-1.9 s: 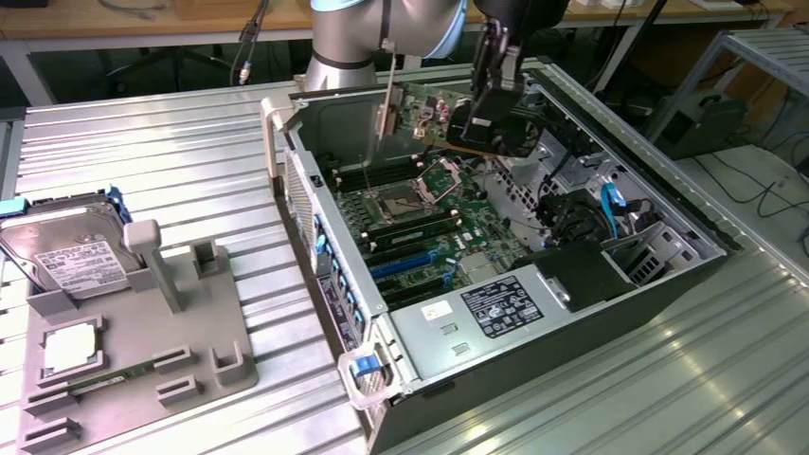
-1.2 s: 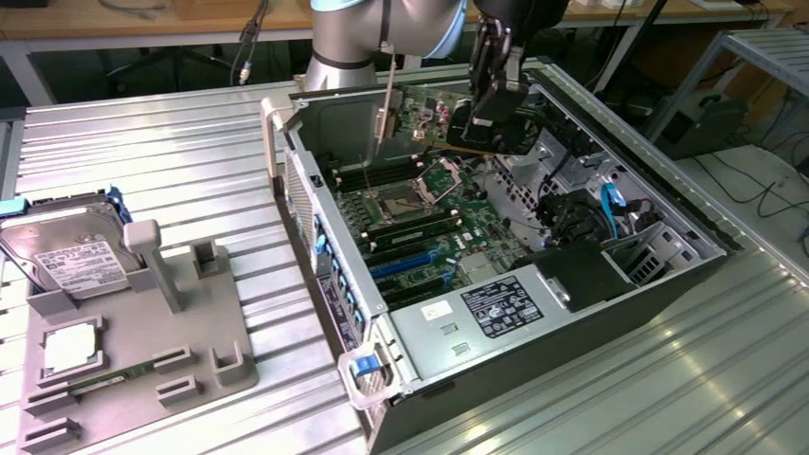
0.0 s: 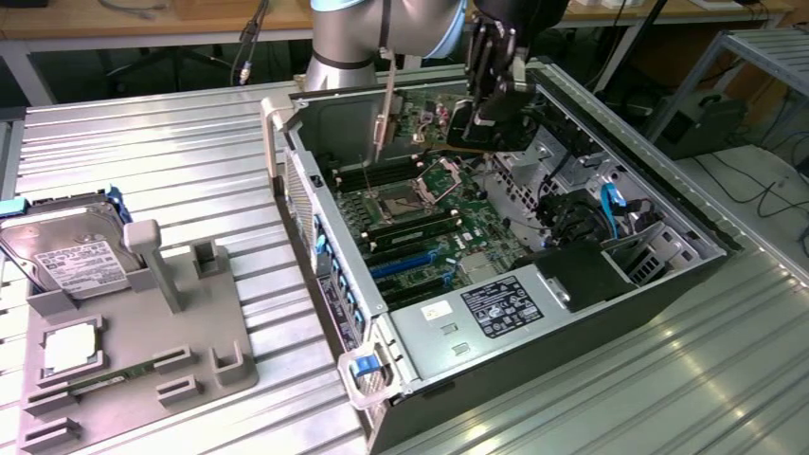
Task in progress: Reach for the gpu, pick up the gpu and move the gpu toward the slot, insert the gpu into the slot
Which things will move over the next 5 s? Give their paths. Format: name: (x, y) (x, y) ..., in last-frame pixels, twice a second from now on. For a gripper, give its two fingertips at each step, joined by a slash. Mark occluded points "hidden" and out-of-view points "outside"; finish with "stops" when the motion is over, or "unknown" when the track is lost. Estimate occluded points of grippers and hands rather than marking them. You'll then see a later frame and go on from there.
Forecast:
graphics card with metal bracket: (458, 121) (458, 122) (458, 123) (456, 124) (456, 126) (456, 128) (455, 134) (453, 139) (451, 145) (448, 152) (446, 158)
gripper: (471, 125)/(474, 137) (470, 125)/(474, 137) (469, 125)/(474, 137) (468, 125)/(475, 137) (467, 125)/(475, 137) (467, 127)/(475, 138) (467, 129)/(475, 141) (465, 135)/(473, 146) (463, 141)/(471, 153) (460, 148)/(468, 159) (457, 154)/(465, 166)

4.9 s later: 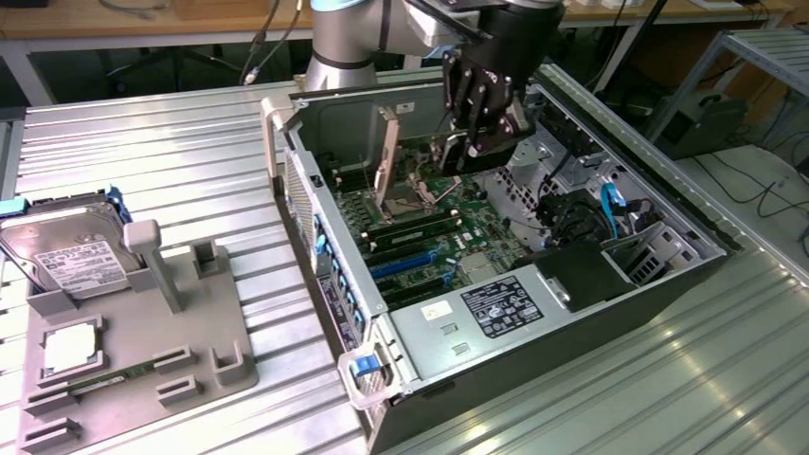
graphics card with metal bracket: (446, 157) (444, 163) (443, 166) (442, 170) (440, 174) (438, 179) (436, 184) (433, 190) (429, 197) (426, 202) (424, 206)
gripper: (458, 153)/(466, 164) (455, 160)/(463, 171) (454, 162)/(462, 173) (453, 165)/(461, 176) (451, 170)/(459, 181) (450, 176)/(457, 187) (447, 182)/(454, 193) (442, 187)/(450, 198) (437, 193)/(445, 204) (437, 196)/(444, 207) (432, 201)/(439, 212)

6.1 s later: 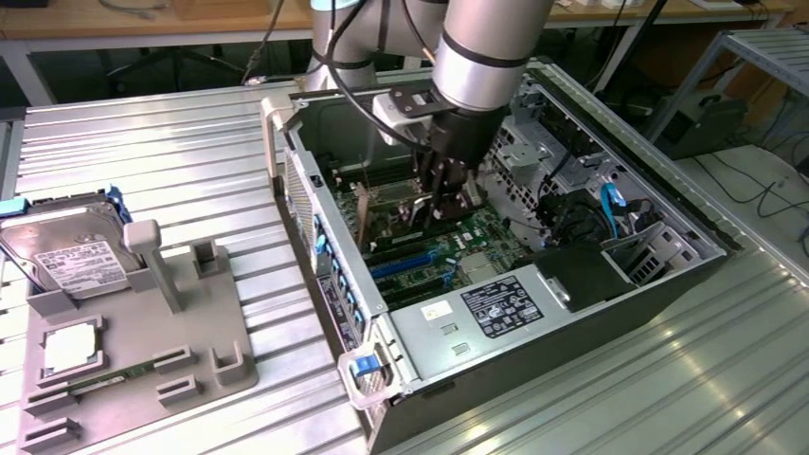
graphics card with metal bracket: (418, 214) (416, 217) (414, 221) (412, 225) (410, 230) (408, 235) (406, 239) (404, 242) stops
gripper: (425, 211)/(432, 222) (424, 216)/(431, 227) (422, 220)/(429, 231) (422, 222)/(429, 233) (420, 227)/(426, 238) (414, 231)/(420, 243) (414, 238)/(420, 250) (411, 241)/(417, 252) stops

